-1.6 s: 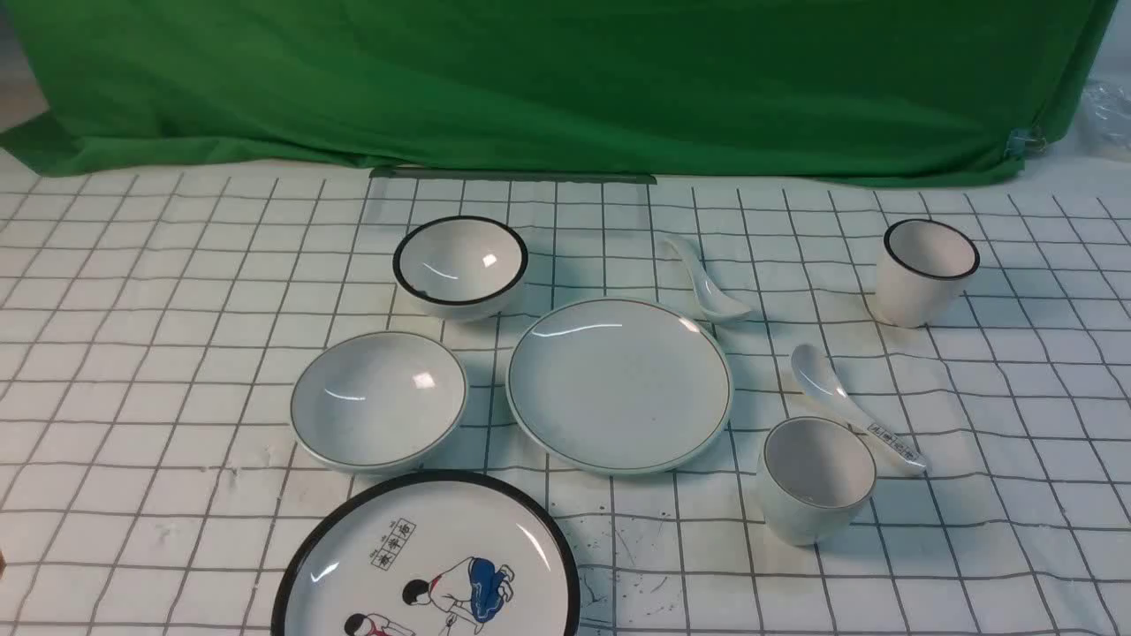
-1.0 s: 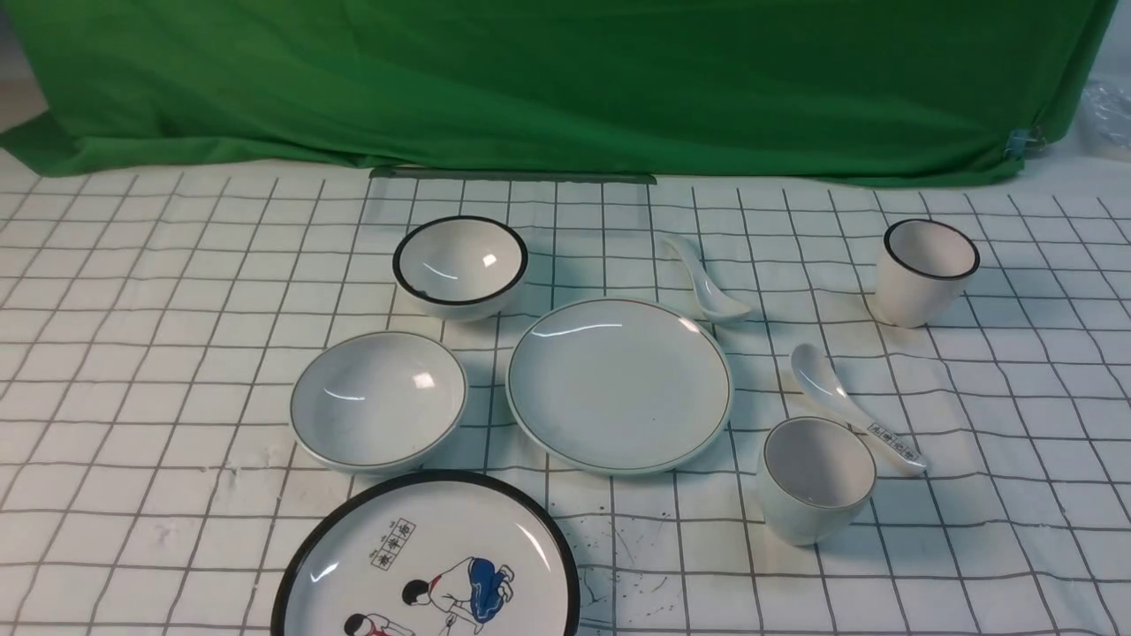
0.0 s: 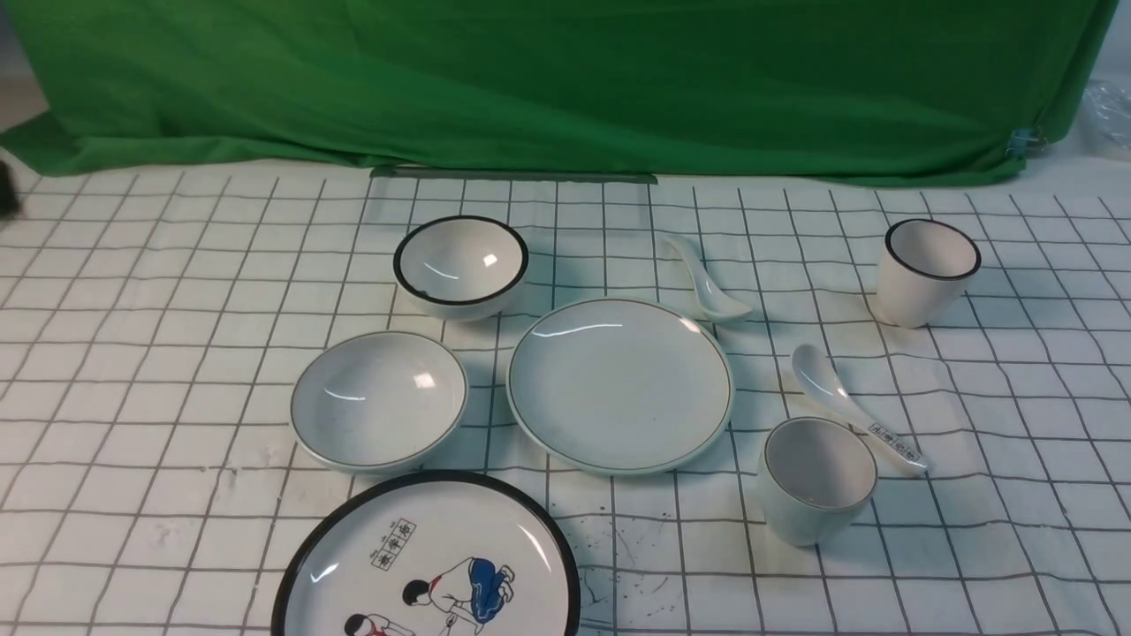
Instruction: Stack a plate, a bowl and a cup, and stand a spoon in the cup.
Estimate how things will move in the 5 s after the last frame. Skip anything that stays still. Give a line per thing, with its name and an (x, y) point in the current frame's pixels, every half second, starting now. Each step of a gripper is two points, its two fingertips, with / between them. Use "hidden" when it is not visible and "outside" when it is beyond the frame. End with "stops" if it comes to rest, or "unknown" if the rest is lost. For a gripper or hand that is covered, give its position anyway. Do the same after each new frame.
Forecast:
pale bowl with thin rim: (378, 403) (378, 403) (382, 400) (391, 392) (533, 317) (627, 347) (624, 360) stops
pale cup with thin rim: (816, 481) (816, 481) (816, 481) (816, 481) (816, 481) (816, 481) (816, 481) (816, 449) (816, 371) (712, 357) (629, 346)
robot's left gripper: outside (284, 361)/(284, 361) (292, 382)/(350, 389) (320, 385)/(328, 385) (499, 260)/(505, 259) (565, 351)/(572, 351) (504, 307)/(562, 307) (385, 198)/(388, 199) (313, 331)/(314, 331) (307, 384)/(308, 384) (306, 391)/(307, 391)
robot's right gripper: outside outside (1115, 534)/(1126, 534) (1113, 525)/(1128, 524) (1112, 509)/(1129, 509) (1108, 505)/outside (957, 432)/(1025, 430) (846, 440)/(909, 431) (842, 364)/(852, 361) (652, 258)/(661, 254) (646, 327)/(672, 317)

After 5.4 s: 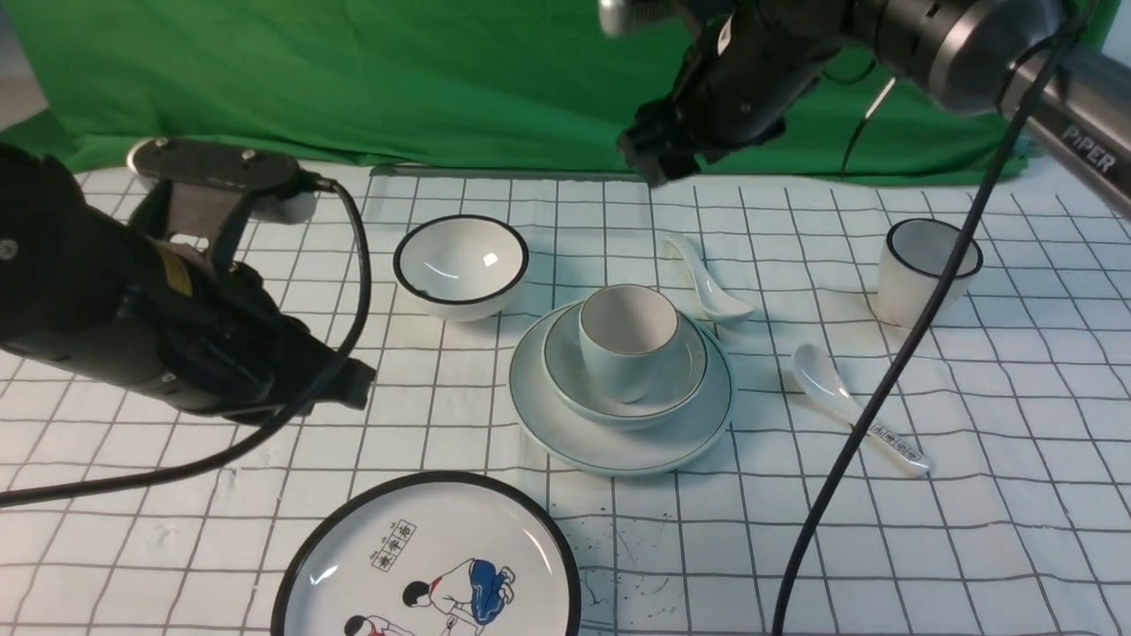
plain white ceramic spoon: (707, 281) (707, 281) (757, 177) (808, 72) (676, 123) (637, 199) (622, 236) (619, 273) (618, 287) stops
robot's left gripper: (306, 391)/(307, 391) (292, 422)/(292, 423) (304, 428)/(304, 428) (319, 403)/(320, 403) (342, 345)/(343, 345) (343, 346)/(344, 346) (340, 357)/(341, 357) (341, 362)/(342, 362) (282, 311)/(283, 311) outside outside
robot's right gripper: (655, 167)/(708, 145) (689, 238)/(736, 226) (687, 266)/(712, 259) (753, 32)/(774, 28) (639, 72)/(663, 66) (603, 154)/(624, 148) (591, 200)/(612, 194) (589, 247)/(624, 237) (745, 178)/(750, 176) outside outside

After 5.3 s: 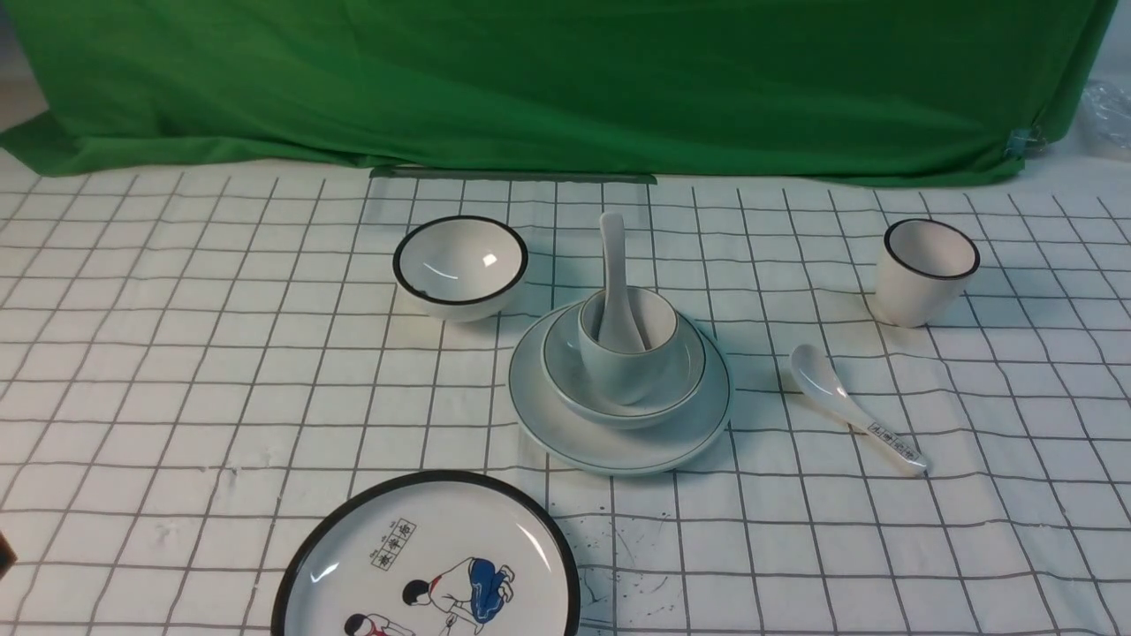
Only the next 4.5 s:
robot's left gripper: outside outside outside (7, 554)/(8, 554) stops

